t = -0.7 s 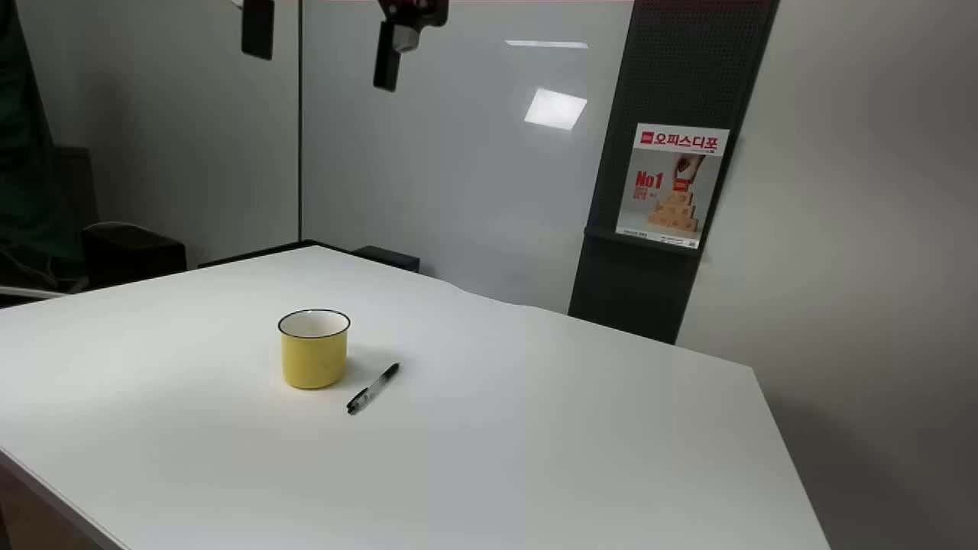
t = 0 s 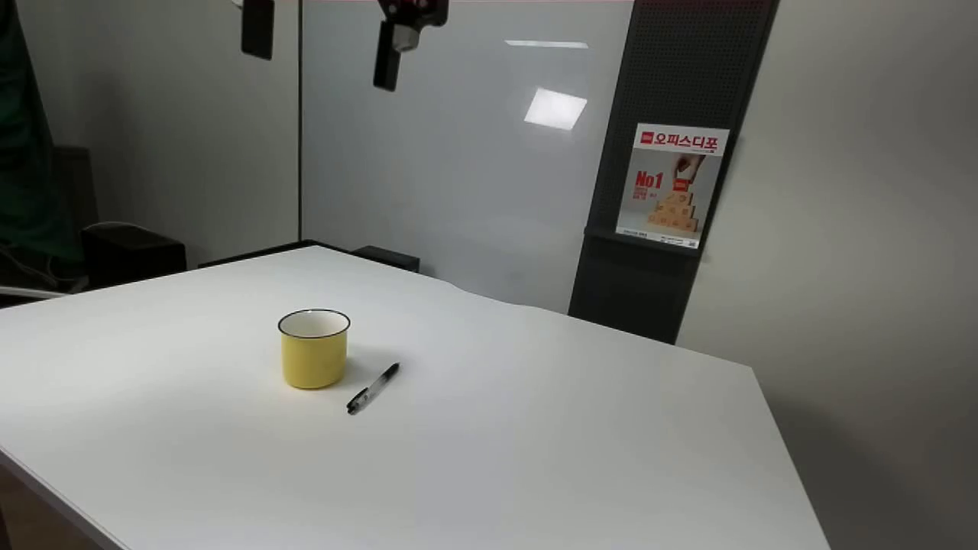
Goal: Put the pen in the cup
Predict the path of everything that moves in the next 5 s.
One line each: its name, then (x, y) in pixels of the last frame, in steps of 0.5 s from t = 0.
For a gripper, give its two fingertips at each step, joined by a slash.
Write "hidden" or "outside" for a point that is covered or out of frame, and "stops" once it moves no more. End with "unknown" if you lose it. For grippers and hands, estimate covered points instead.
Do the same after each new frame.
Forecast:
gripper: (385, 85)/(268, 56) (398, 99)/(285, 73) (441, 226)/(353, 214) (407, 306)/(338, 295) (417, 309)/(350, 300) (448, 333)/(394, 320) (385, 371)/(338, 355) (362, 377)/(310, 357) (391, 383)/(336, 363) (398, 386)/(342, 367) (419, 393)/(365, 378)

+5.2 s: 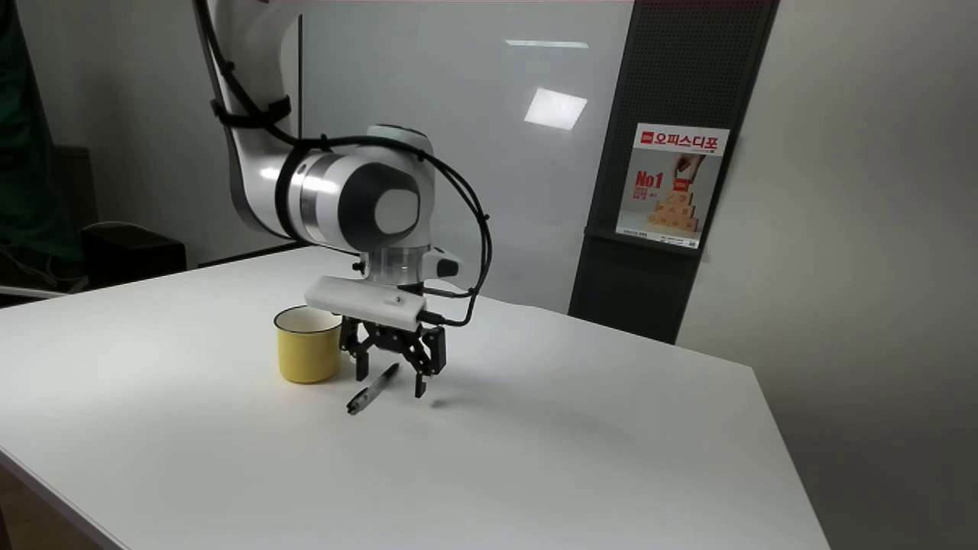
black and clear pen: (373, 388) (376, 391) (379, 389) (383, 364) (346, 330) (298, 294) (259, 265) (274, 280) (287, 291) (295, 304) (309, 335)
gripper: (418, 393)/(365, 379) (406, 383)/(373, 375) (394, 382)/(387, 380) (400, 366)/(393, 365) (369, 308)/(361, 307) (292, 279)/(284, 276) (279, 277)/(272, 273) (297, 298)/(291, 294) (303, 307)/(299, 303) (306, 307)/(301, 300) (319, 307)/(302, 283)

